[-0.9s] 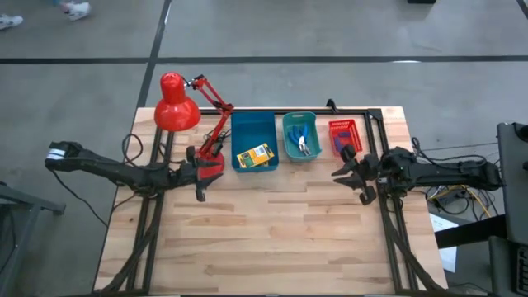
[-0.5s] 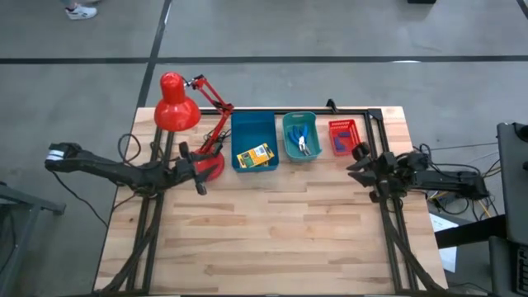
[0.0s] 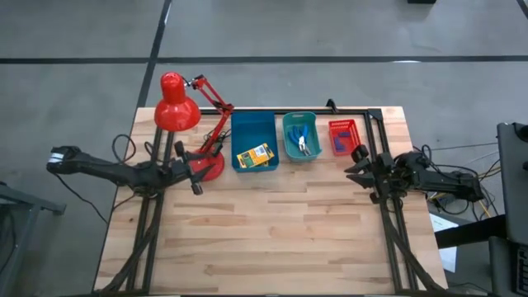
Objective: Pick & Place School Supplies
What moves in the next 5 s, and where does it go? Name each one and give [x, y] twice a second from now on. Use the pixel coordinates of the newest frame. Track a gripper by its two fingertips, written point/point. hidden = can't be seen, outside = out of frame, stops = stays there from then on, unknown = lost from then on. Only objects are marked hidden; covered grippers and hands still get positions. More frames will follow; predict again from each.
robot's right gripper: [346, 175]/[345, 172] [353, 172]/[352, 168] [346, 173]/[345, 169] [340, 175]/[339, 171] [338, 176]/[337, 173] [334, 181]/[333, 177] stops

